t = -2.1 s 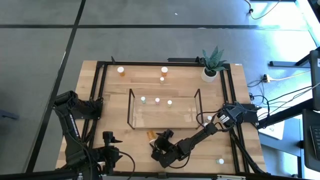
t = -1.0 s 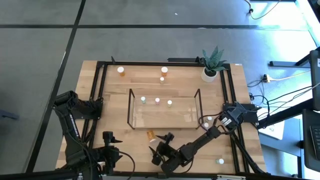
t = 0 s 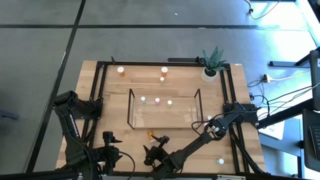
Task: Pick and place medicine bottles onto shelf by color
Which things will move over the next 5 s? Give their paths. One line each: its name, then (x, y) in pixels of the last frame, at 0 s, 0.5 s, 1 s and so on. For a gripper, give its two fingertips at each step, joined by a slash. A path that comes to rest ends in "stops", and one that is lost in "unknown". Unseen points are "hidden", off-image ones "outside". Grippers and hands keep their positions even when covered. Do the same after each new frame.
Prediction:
large orange pill bottle: (151, 136) (151, 136) (151, 136) (151, 136) (151, 136) (151, 136) (151, 136) (151, 136) (151, 136) (149, 140) (146, 143)
robot's right gripper: (144, 145)/(152, 135) (147, 145)/(154, 136) (148, 144)/(156, 135) (149, 144)/(156, 135) (148, 142)/(156, 134) (149, 142)/(156, 134) (149, 141)/(155, 135) (150, 141)/(155, 135) (150, 142)/(155, 136) (149, 146)/(154, 140) (145, 148)/(149, 141)

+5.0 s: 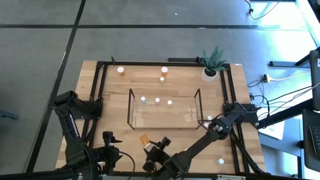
large orange pill bottle: (146, 143) (155, 143) hidden hidden hidden hidden hidden hidden hidden hidden hidden
robot's left gripper: (122, 142)/(122, 155) (122, 142)/(122, 155) (122, 142)/(122, 155) (125, 140)/(126, 153) (125, 139)/(126, 152) (129, 133)/(131, 146) stops
robot's right gripper: (145, 148)/(150, 141) (154, 149)/(159, 142) (170, 138)/(175, 131) (169, 126)/(173, 120) (186, 118)/(190, 112) (184, 110)/(188, 104) (185, 110)/(188, 104) (184, 109)/(186, 103) (184, 109)/(186, 103) (183, 107)/(187, 100) (183, 107)/(187, 99)

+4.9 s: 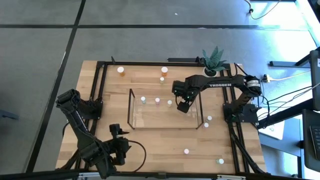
robot's left gripper: (129, 133)/(131, 146) (129, 133)/(131, 146) (121, 139)/(123, 152) (107, 149)/(107, 163) (103, 156)/(102, 169) (102, 158)/(101, 171) (102, 154)/(102, 166) (102, 153)/(102, 164) (102, 153)/(102, 164) (102, 155)/(102, 163) (102, 158)/(102, 163)
robot's right gripper: (183, 107)/(187, 100) (182, 104)/(186, 96) (179, 101)/(183, 92) (179, 125)/(179, 114) (177, 142)/(175, 129) (176, 139)/(174, 126) stops

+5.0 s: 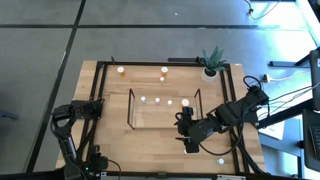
robot's left gripper: (102, 158)/(102, 163) (104, 161)/(104, 165) (124, 156)/(123, 161) (152, 129)/(150, 133) (167, 120)/(165, 123) (171, 116)/(169, 119) (169, 113)/(167, 116) stops
robot's right gripper: (176, 139)/(174, 126) (176, 139)/(175, 126) (180, 142)/(178, 128) (185, 136)/(184, 122) (196, 127)/(197, 114) (197, 128)/(198, 115) stops

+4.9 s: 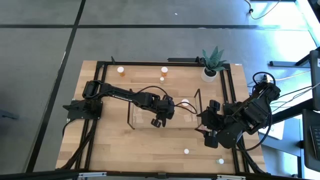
robot's left gripper: (169, 112)/(167, 116) (170, 111)/(167, 117) (170, 110)/(167, 115) (165, 116)/(163, 122) (145, 135)/(142, 142) (137, 141)/(134, 149) (134, 143)/(132, 151) stops
robot's right gripper: (195, 130)/(197, 117) (195, 130)/(197, 117) (195, 130)/(197, 117) (195, 132)/(196, 119) (194, 132)/(196, 119) (193, 145)/(192, 131) (187, 158)/(185, 146) (186, 159)/(185, 148) (187, 157)/(185, 146) stops

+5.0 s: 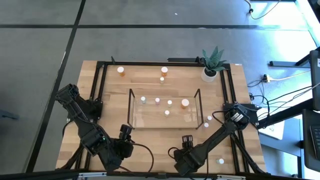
robot's right gripper: (187, 155)/(186, 148) (185, 155)/(185, 150) (173, 153)/(173, 149) (160, 125)/(161, 121) (154, 118)/(155, 114) (156, 116)/(157, 112) (156, 115)/(157, 111) (157, 115)/(158, 111) (156, 115)/(158, 109) (155, 116)/(158, 108) (157, 114)/(159, 107)

